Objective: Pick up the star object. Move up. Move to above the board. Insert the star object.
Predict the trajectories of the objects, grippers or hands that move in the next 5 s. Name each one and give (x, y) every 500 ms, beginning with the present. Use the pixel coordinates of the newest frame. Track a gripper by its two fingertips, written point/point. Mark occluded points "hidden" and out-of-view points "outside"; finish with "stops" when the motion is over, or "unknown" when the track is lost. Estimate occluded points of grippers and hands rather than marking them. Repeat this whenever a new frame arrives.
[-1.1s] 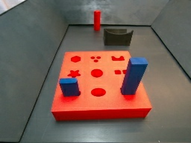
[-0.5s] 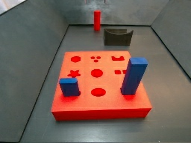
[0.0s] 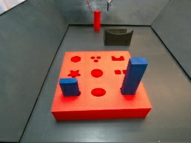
red star peg: (97, 21) (98, 20) (99, 20) (98, 18) (99, 15) hidden hidden hidden hidden hidden hidden
gripper: (108, 12)/(92, 13) (106, 18)/(92, 20) (102, 18)/(96, 19) (102, 18)/(95, 19) (103, 14)/(96, 15) (105, 3)/(98, 4) outside outside outside outside outside

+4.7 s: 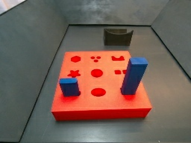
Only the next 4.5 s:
red star peg: hidden hidden hidden hidden hidden (84, 26) (79, 42) (74, 56) (72, 60) (71, 61)
gripper: outside outside outside outside outside (94, 17)/(78, 18) (87, 41)/(72, 43) (80, 54)/(66, 57) (79, 58)/(65, 62) (79, 60)/(66, 65)

